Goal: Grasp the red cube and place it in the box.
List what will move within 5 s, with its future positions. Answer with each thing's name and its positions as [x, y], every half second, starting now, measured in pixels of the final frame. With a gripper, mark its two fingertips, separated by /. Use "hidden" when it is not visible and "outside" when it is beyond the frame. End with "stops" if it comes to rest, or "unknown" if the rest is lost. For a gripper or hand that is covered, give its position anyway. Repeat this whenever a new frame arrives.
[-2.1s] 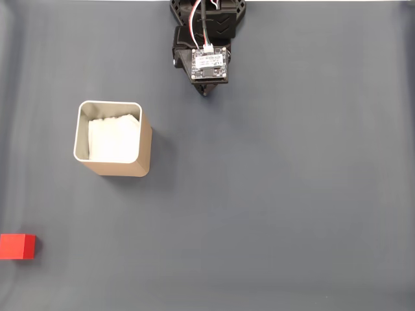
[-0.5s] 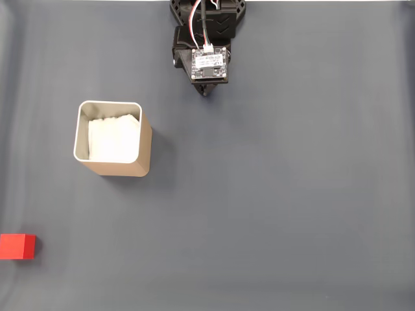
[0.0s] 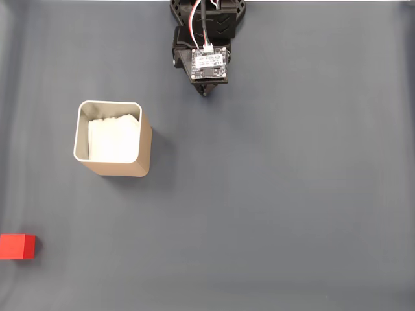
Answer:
black robot gripper: [203, 95]/[206, 96] [203, 95]/[206, 96] [203, 95]/[206, 96] [203, 95]/[206, 96] [203, 95]/[206, 96] [203, 95]/[206, 96] [202, 101]/[205, 102] [200, 115]/[204, 116] [196, 121]/[201, 122] [167, 126]/[172, 128] [110, 129]/[115, 132]

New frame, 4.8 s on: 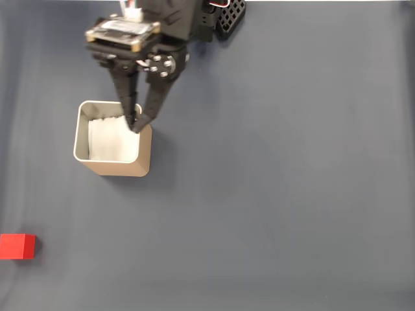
black robot gripper: [131, 130]/[136, 132] [78, 127]/[83, 132] [63, 140]/[69, 147] [53, 157]/[59, 166] [35, 179]/[46, 194] [36, 194]/[60, 221] [34, 206]/[66, 243] [25, 216]/[60, 258] [16, 226]/[51, 270] [7, 230]/[41, 274] [2, 230]/[34, 274]

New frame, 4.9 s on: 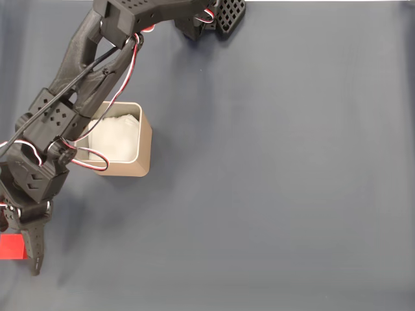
red cube: [17, 247] [17, 247] [17, 247] [14, 245] [11, 243] [11, 243] [6, 238] [5, 236] [3, 234] [1, 230] [1, 220]
black robot gripper: [3, 231]/[35, 275] [1, 227]/[32, 270] [1, 225]/[30, 265] [0, 224]/[20, 263] [0, 224]/[16, 261] [0, 224]/[18, 262] [0, 223]/[10, 256] [0, 221]/[10, 252] [0, 218]/[10, 249] [0, 214]/[10, 244] [0, 204]/[9, 235]

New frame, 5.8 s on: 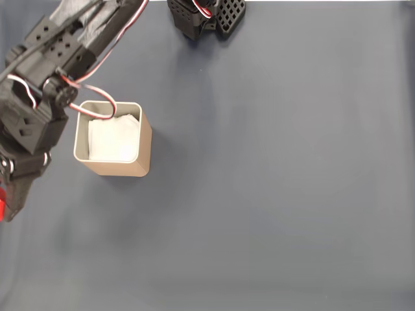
red cube: [0, 203] [3, 181] [20, 152] [39, 130] [55, 116] [71, 105] [86, 104] [96, 105] [102, 109] [104, 111] [101, 115]
black robot gripper: [0, 188]/[8, 220] [5, 164]/[20, 200] [24, 134]/[43, 170] [43, 112]/[63, 149] [57, 98]/[77, 135] [72, 86]/[92, 123] [86, 86]/[107, 122] [94, 88]/[116, 121] [100, 92]/[122, 124] [101, 94]/[123, 126] [97, 98]/[122, 129]

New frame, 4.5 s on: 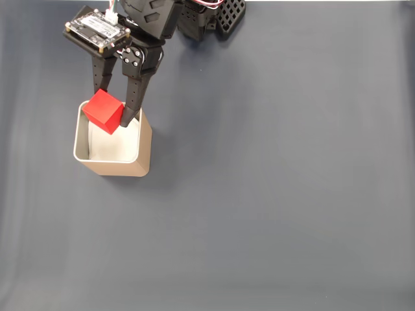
red cube: [104, 111] [101, 115] [104, 125] [108, 136] [113, 148] stops
black robot gripper: [101, 94]/[123, 126] [97, 98]/[122, 129] [95, 102]/[117, 127] [94, 107]/[111, 125] [93, 111]/[104, 123] [139, 125]/[143, 128] [198, 126]/[203, 127] [208, 125]/[213, 125] [203, 118]/[207, 119] [202, 101]/[205, 101] [200, 96]/[203, 96]

